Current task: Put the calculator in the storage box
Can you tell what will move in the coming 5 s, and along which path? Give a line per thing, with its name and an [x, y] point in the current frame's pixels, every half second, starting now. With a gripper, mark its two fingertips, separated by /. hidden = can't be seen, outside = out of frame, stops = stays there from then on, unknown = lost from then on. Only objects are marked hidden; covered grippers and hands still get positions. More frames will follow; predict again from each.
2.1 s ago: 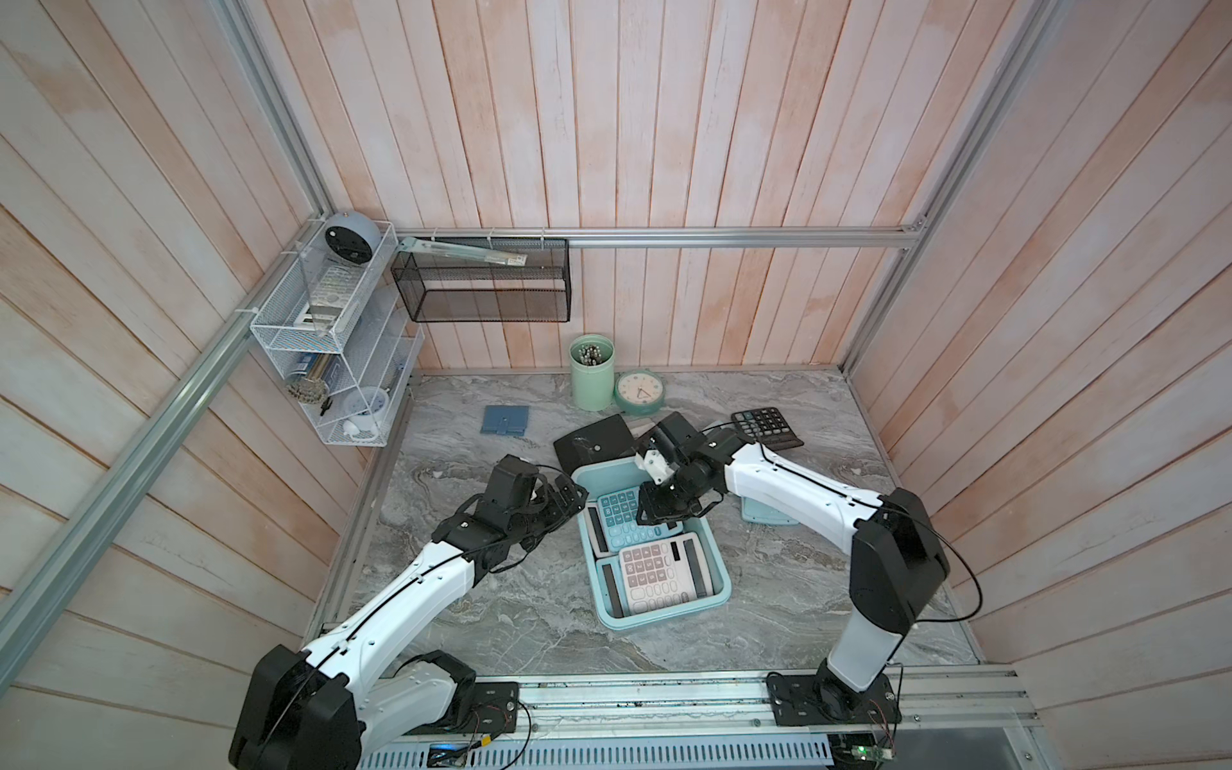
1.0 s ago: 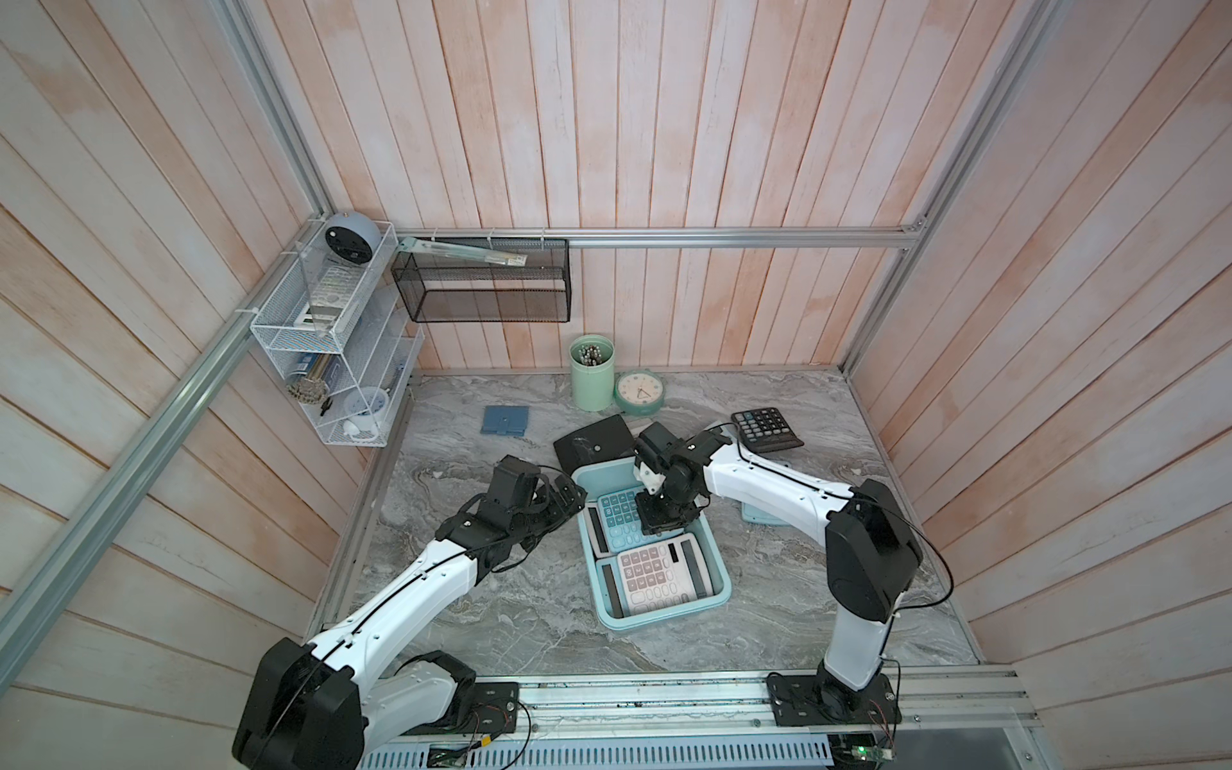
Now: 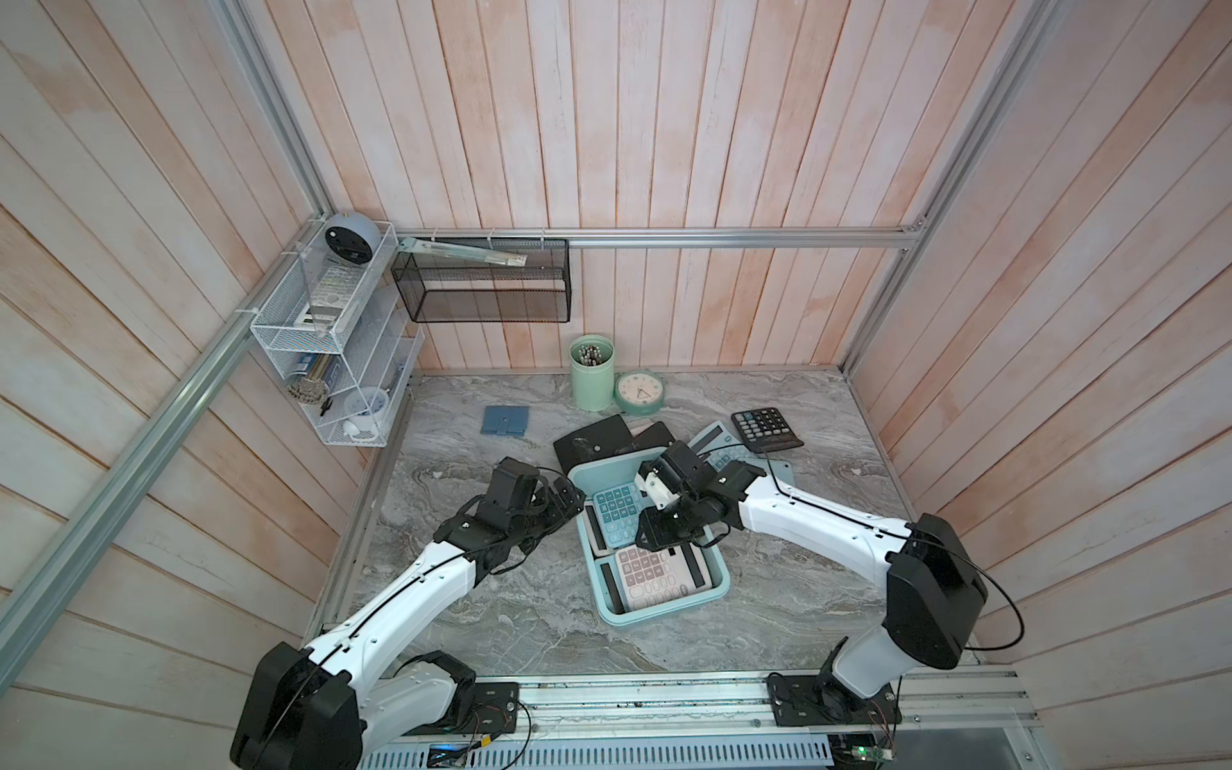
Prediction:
black calculator: [766, 429] [766, 429] [766, 429] [765, 428] [760, 422] [757, 422] [758, 422] [755, 409] [717, 394] [658, 400] [642, 397]
robot's left gripper: [548, 524]/[584, 495] [545, 522]/[582, 494] [535, 519]/[573, 491] [533, 516]/[570, 487] [533, 519]/[568, 489] [534, 517]/[567, 486] [537, 517]/[569, 486] [543, 506]/[574, 475] [578, 465]/[602, 435] [608, 454]/[618, 434] [615, 454]/[625, 435]
robot's right gripper: [637, 543]/[653, 539] [648, 518]/[668, 514] [769, 463]/[795, 482] [793, 449]/[804, 474] [791, 432]/[794, 453] [792, 414]/[796, 434] [777, 430]/[779, 436] [788, 425]/[788, 430] [737, 404]/[737, 409] [685, 420]/[685, 425] [660, 426]/[659, 430]

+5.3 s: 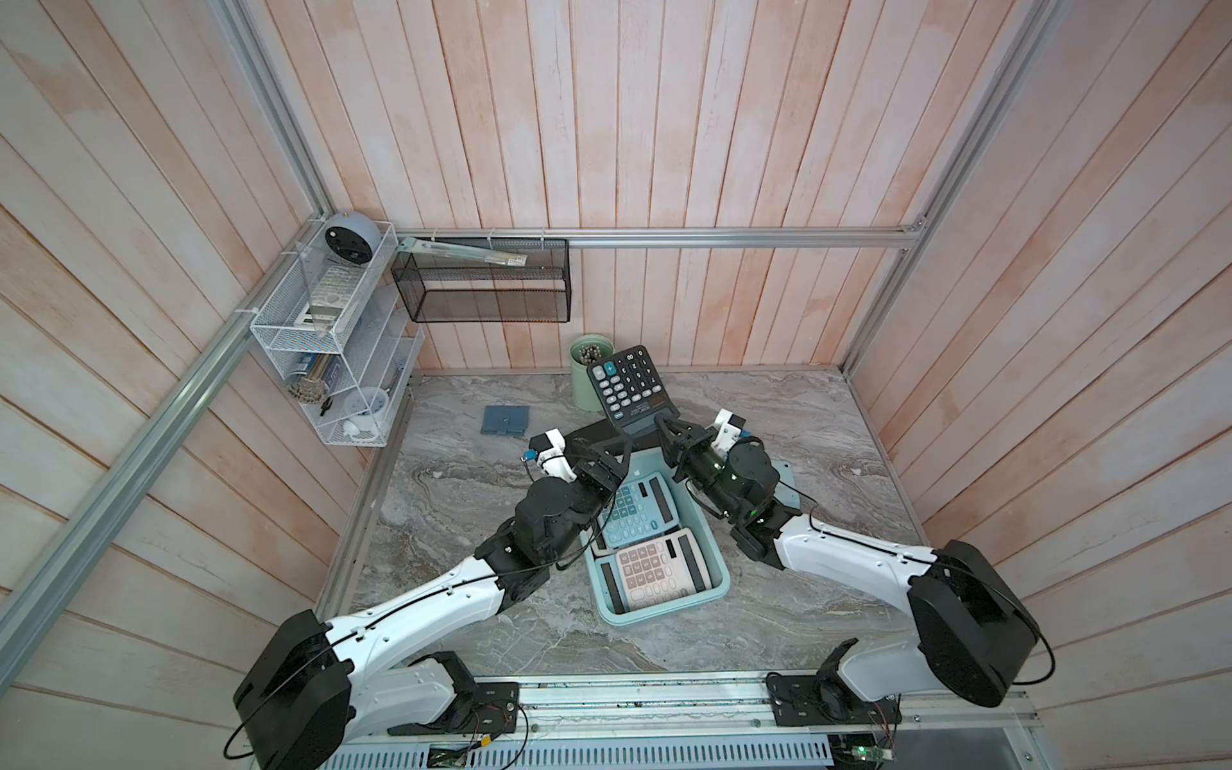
black calculator: [633, 395] [618, 399] [611, 402] [596, 407] [591, 432] [610, 459] [615, 470] [620, 476] [623, 479] [626, 481] [629, 487]
robot's left gripper: [617, 460]/[629, 437] [615, 447]/[620, 437] [614, 436]/[615, 435] [581, 433]/[582, 432] [576, 466]/[577, 465] [590, 489]/[590, 488] [593, 499]/[594, 498] [597, 500]/[598, 500] [600, 499]/[600, 499] [584, 491]/[594, 477] [546, 490]/[572, 460]
robot's right gripper: [658, 415]/[656, 419] [642, 421]/[641, 426] [638, 424]/[636, 429] [655, 427]/[657, 444] [699, 413]/[711, 422] [677, 420]/[688, 427] [646, 428]/[657, 428] [630, 451]/[637, 449] [632, 452]/[634, 451] [635, 458]/[635, 459] [657, 460]/[660, 462]

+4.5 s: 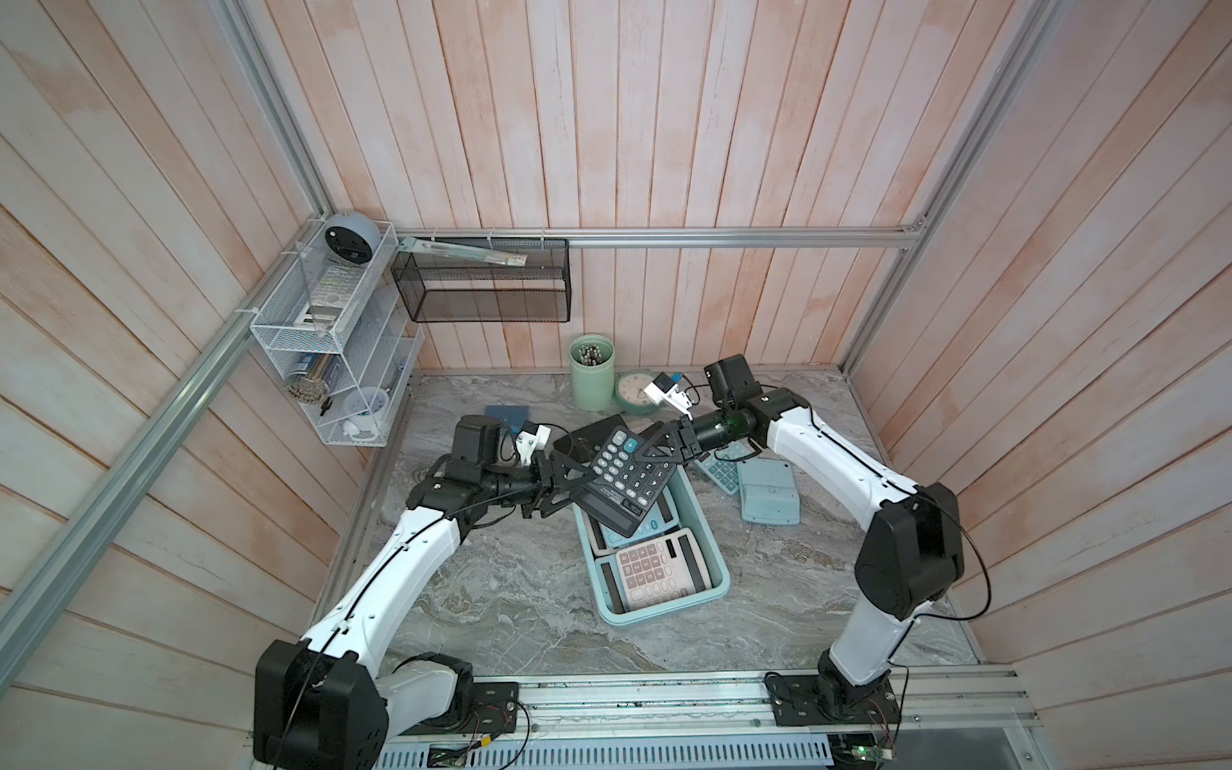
light blue storage box: [649, 537] [649, 537] [649, 537] [649, 537] [649, 537] [649, 537] [645, 539] [617, 551] stops
light blue calculator: [635, 512] [635, 512] [635, 512] [635, 512] [635, 512] [635, 512] [634, 514] [604, 523] stops
pink calculator: [660, 570] [660, 570] [660, 570] [660, 570] [660, 570] [660, 570] [659, 570] [629, 584] stops
black calculator: [626, 481] [629, 487] [633, 493] [635, 499] [634, 506] [628, 510] [624, 512] [593, 524] stops
robot's left gripper: [584, 491]/[594, 477] [546, 490]/[572, 459] [532, 508]/[558, 476] [539, 512]/[564, 481] [545, 515]/[572, 484] [547, 517]/[574, 485] [566, 527]/[596, 497] [536, 528]/[563, 494] [541, 523]/[569, 489] [525, 491]/[554, 458] [507, 502]/[537, 466]
robot's right gripper: [635, 458]/[635, 459] [657, 460]/[660, 462] [654, 485]/[660, 487] [643, 485]/[649, 487] [640, 491]/[651, 496] [682, 465]/[697, 470] [687, 495]/[703, 500] [639, 525]/[655, 527] [725, 485]/[744, 498] [723, 481]/[740, 496] [716, 429]/[735, 444]

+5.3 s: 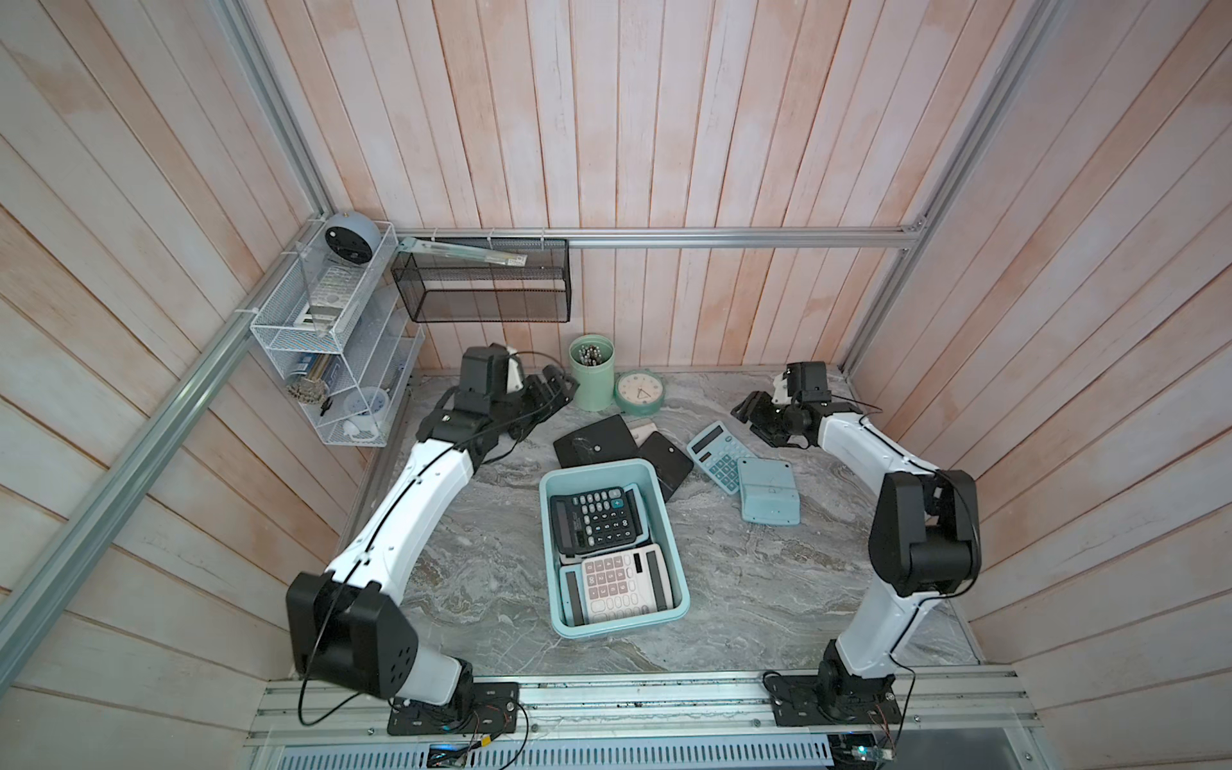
light blue calculator: [722, 458] [721, 459] [718, 464] [717, 470] [718, 472] [719, 473] [723, 474] [722, 463] [698, 433] [653, 447] [611, 524]
robot's left gripper: [543, 412]/[577, 384] [643, 393]/[680, 384] [666, 416]/[696, 410] [680, 433]/[704, 429] [692, 444]/[711, 442] [696, 445]/[709, 444] [699, 455]/[709, 455] [707, 449]/[707, 449] [677, 401]/[677, 401] [618, 429]/[618, 429] [570, 520]/[570, 520]
robot's right gripper: [732, 412]/[751, 427] [736, 433]/[751, 450] [715, 427]/[726, 442] [724, 430]/[734, 446] [734, 440]/[745, 455] [739, 442]/[751, 457] [755, 456]/[767, 472] [756, 453]/[768, 469] [761, 446]/[772, 463] [738, 447]/[750, 461] [688, 483]/[704, 491]

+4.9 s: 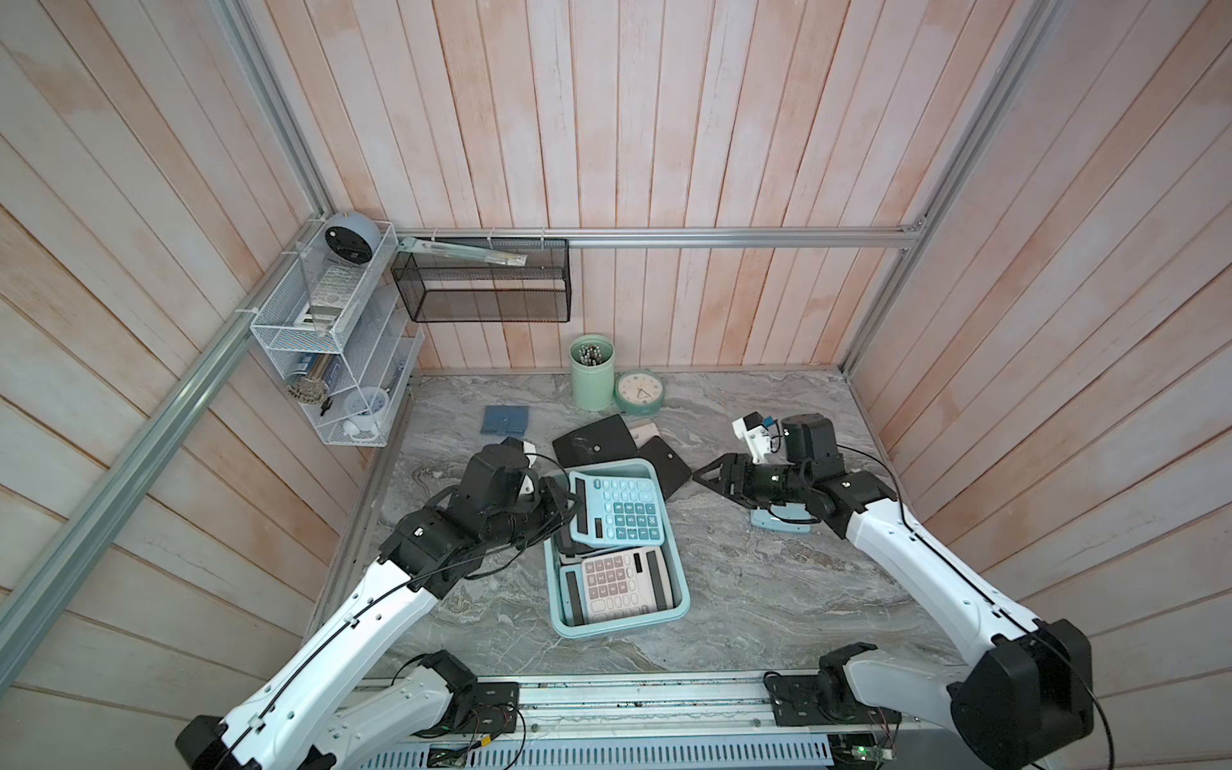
light blue calculator: [616, 510] [600, 566] [608, 584] [604, 587] stops
robot's left gripper: [578, 503]/[578, 503] [559, 566]/[559, 566] [558, 581]/[574, 571] [500, 545]/[554, 521] [503, 523]/[544, 490] [506, 515]/[541, 480] [491, 523]/[524, 485] [481, 458]/[518, 424] [557, 423]/[595, 403] [594, 437]/[629, 424] [611, 432]/[642, 420]
robot's right gripper: [694, 476]/[709, 485] [679, 496]/[696, 502] [680, 495]/[697, 502] [684, 496]/[702, 504] [693, 487]/[712, 497] [688, 486]/[706, 497] [617, 502]/[635, 509] [696, 456]/[713, 471] [685, 476]/[700, 493] [658, 478]/[670, 496] [661, 473]/[671, 492]

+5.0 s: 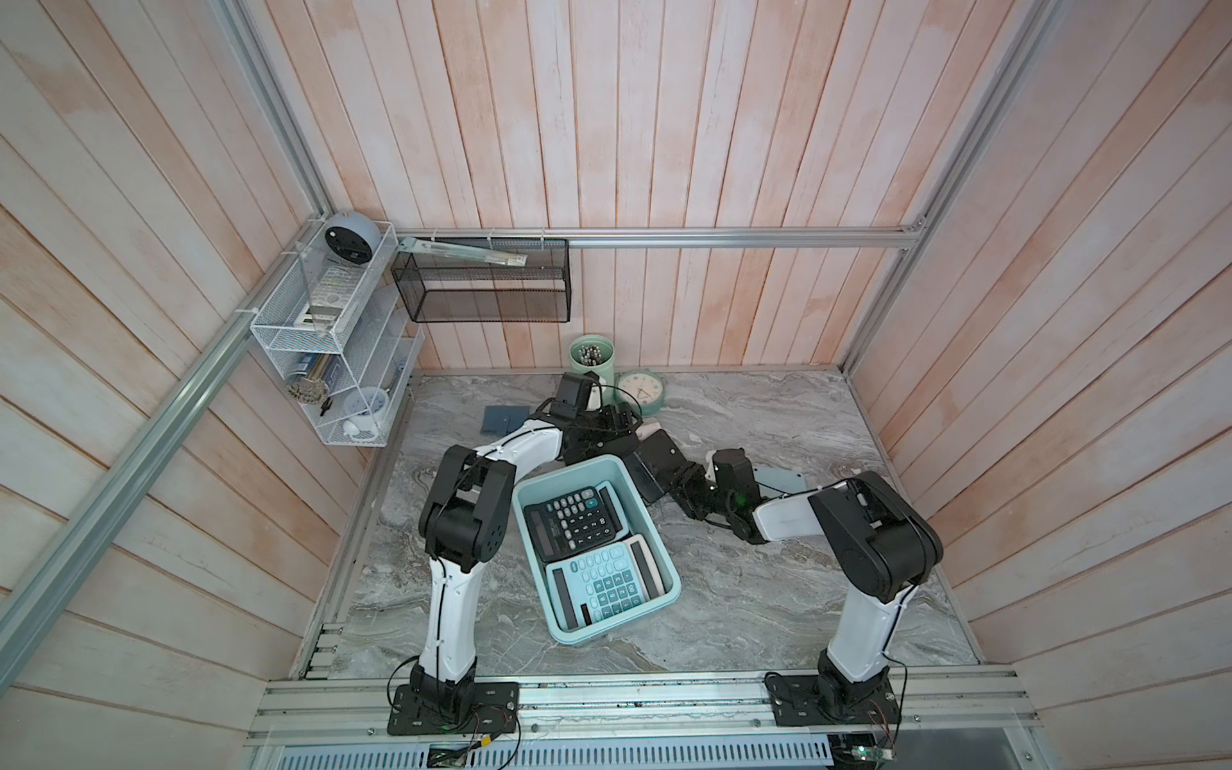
black calculator with plain back: [654, 466] [656, 460] [657, 461] [667, 464] [681, 464] [693, 461] [699, 459] [700, 460] [699, 462] [690, 459] [676, 452]
robot's left gripper: [611, 432]/[642, 420] [630, 444]/[651, 431] [632, 449]/[648, 436] [628, 448]/[650, 433] [613, 430]/[644, 417] [586, 418]/[621, 406] [581, 413]/[614, 400] [574, 433]/[611, 425] [527, 405]/[569, 392] [548, 398]/[597, 395] [606, 447]/[655, 473]
robot's right gripper: [661, 473]/[671, 492] [659, 464]/[664, 481] [664, 460]/[666, 474] [671, 459]/[672, 469] [697, 456]/[698, 466] [705, 453]/[707, 463] [712, 441]/[717, 451] [711, 458]/[717, 467] [715, 462]/[722, 471] [702, 444]/[706, 455] [691, 440]/[694, 454]

